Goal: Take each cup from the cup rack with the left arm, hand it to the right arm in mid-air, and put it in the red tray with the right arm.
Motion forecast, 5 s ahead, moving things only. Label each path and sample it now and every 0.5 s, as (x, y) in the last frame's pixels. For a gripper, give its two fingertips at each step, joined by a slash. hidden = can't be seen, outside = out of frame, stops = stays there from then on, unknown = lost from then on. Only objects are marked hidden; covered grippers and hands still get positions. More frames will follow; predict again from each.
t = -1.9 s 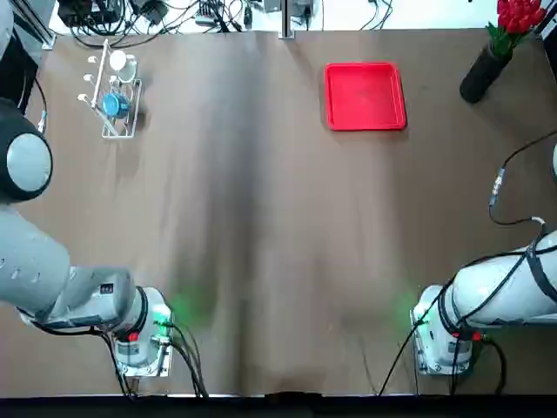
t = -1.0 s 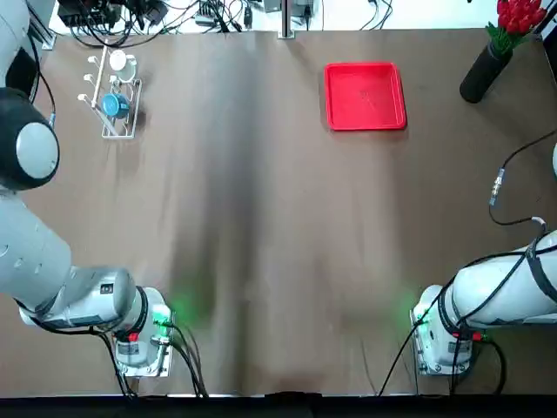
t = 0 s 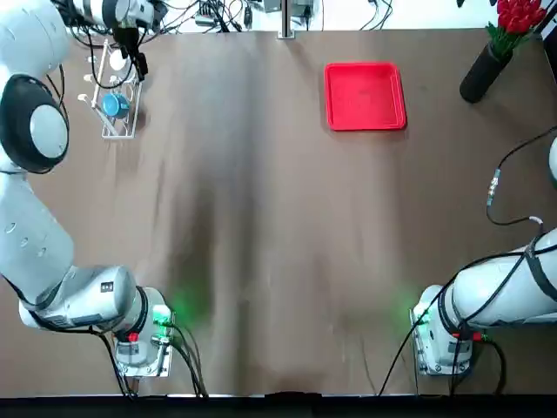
blue cup: (116, 105) (116, 105) (116, 105) (116, 106) (116, 106) (116, 104) (112, 93) (108, 82) (119, 78) (154, 86) (188, 95)
left gripper: (142, 81)/(145, 69) (125, 98)/(137, 67) (122, 112)/(136, 77) (120, 115)/(134, 81) (118, 117)/(133, 86) (116, 117)/(130, 89) (113, 105)/(125, 84) (109, 94)/(119, 79) (120, 88)/(128, 79) (151, 91)/(159, 84) (182, 93)/(190, 89)
right gripper: (460, 7)/(493, 4) (455, 9)/(488, 7) (454, 9)/(487, 7) (454, 9)/(487, 7) (454, 10)/(487, 8) (453, 11)/(486, 8) (453, 11)/(486, 8) (452, 11)/(485, 9) (447, 11)/(479, 9) (434, 11)/(464, 11) (421, 11)/(449, 13)

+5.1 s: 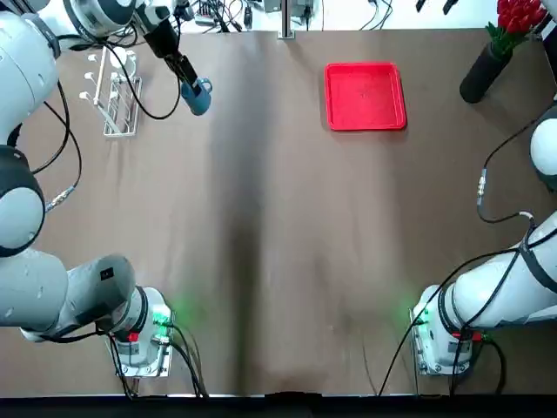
blue cup: (198, 97) (223, 85) (248, 71) (264, 46) (278, 26) (284, 19) (291, 12) (294, 9) (296, 11) (312, 21) (347, 39)
left gripper: (191, 94)/(198, 91) (214, 81)/(224, 75) (236, 66)/(247, 59) (250, 46)/(259, 36) (262, 29)/(270, 19) (269, 23)/(276, 14) (277, 16)/(281, 9) (280, 13)/(284, 6) (282, 14)/(285, 1) (274, 7)/(269, 0) (234, 28)/(239, 16)
right gripper: (418, 11)/(445, 14) (401, 11)/(423, 11) (384, 10)/(401, 7) (360, 5)/(370, 3) (339, 3)/(344, 0) (326, 7)/(331, 0) (314, 11)/(317, 0) (306, 6)/(308, 0) (307, 3)/(308, 0) (318, 11)/(317, 5) (353, 32)/(349, 25)

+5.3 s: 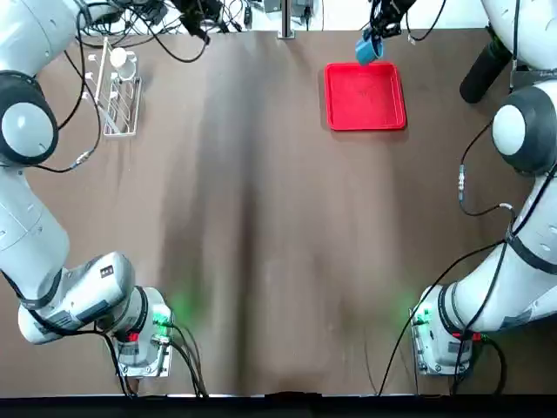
blue cup: (369, 50) (376, 67) (382, 82) (387, 82) (384, 89) stops
white cup: (124, 63) (124, 63) (124, 63) (124, 63) (124, 63) (124, 63) (124, 63) (124, 63) (123, 60) (116, 40) (117, 28)
left gripper: (209, 43)/(221, 26) (178, 46)/(183, 32) (150, 49)/(148, 37) (139, 52)/(136, 42) (132, 57)/(130, 47) (127, 63)/(127, 51) (126, 67)/(127, 54) (128, 70)/(129, 57) (125, 69)/(125, 58) (118, 49)/(119, 39) (120, 35)/(122, 26)
right gripper: (375, 45)/(368, 38) (381, 64)/(373, 60) (386, 81)/(378, 78) (386, 82)/(383, 79) (384, 91)/(379, 85) (384, 92)/(377, 92) (385, 89)/(376, 97) (384, 78)/(375, 89) (394, 50)/(378, 62) (430, 22)/(407, 30) (456, 1)/(428, 6)

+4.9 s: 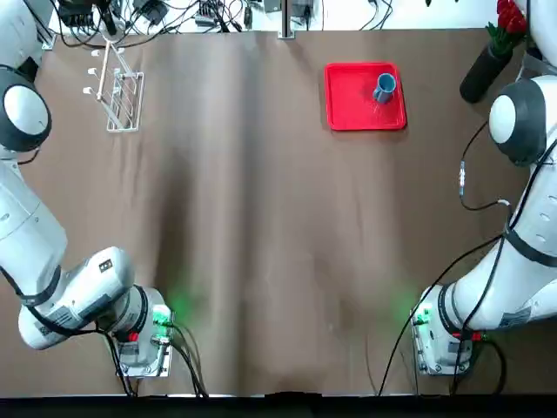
white cup: (111, 26) (135, 33) (187, 48) (228, 41) (252, 21) (275, 3) (292, 1) stops
left gripper: (113, 35)/(115, 25) (138, 36)/(141, 27) (187, 46)/(191, 39) (220, 37)/(230, 29) (242, 19)/(249, 13) (261, 3)/(266, 0) (278, 1)/(281, 0) outside outside outside outside
right gripper: (456, 1)/(428, 6) outside outside (392, 2)/(377, 5) outside outside outside outside outside outside outside

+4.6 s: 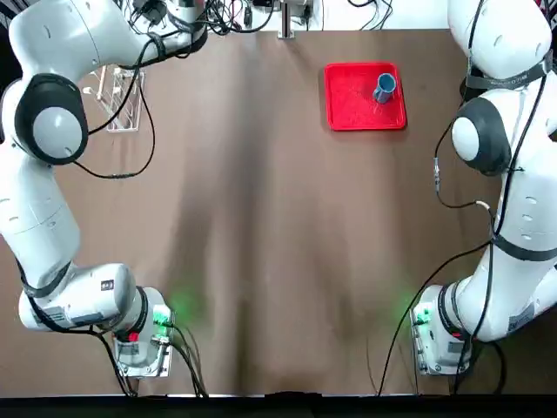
white cup: (293, 0) (293, 0) (293, 2) (302, 15) (319, 33) (336, 55) (349, 66) (358, 72) (356, 79) (355, 85) (354, 87)
left gripper: outside outside outside (253, 7)/(253, 0) (224, 39)/(234, 27) (186, 59)/(203, 54) (157, 49)/(178, 47) (133, 30)/(158, 26) outside outside outside
right gripper: outside outside outside (316, 9)/(312, 3) (327, 22)/(321, 17) (344, 46)/(336, 43) (353, 59)/(346, 59) (359, 67)/(353, 69) (358, 75)/(352, 78) (356, 82)/(351, 86) (354, 80)/(348, 88)

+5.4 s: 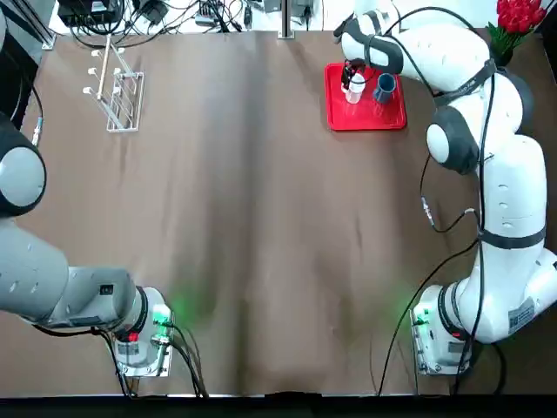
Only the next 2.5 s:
right gripper: (353, 79)/(345, 90) (384, 48)/(368, 59) (414, 17)/(390, 28) outside outside outside

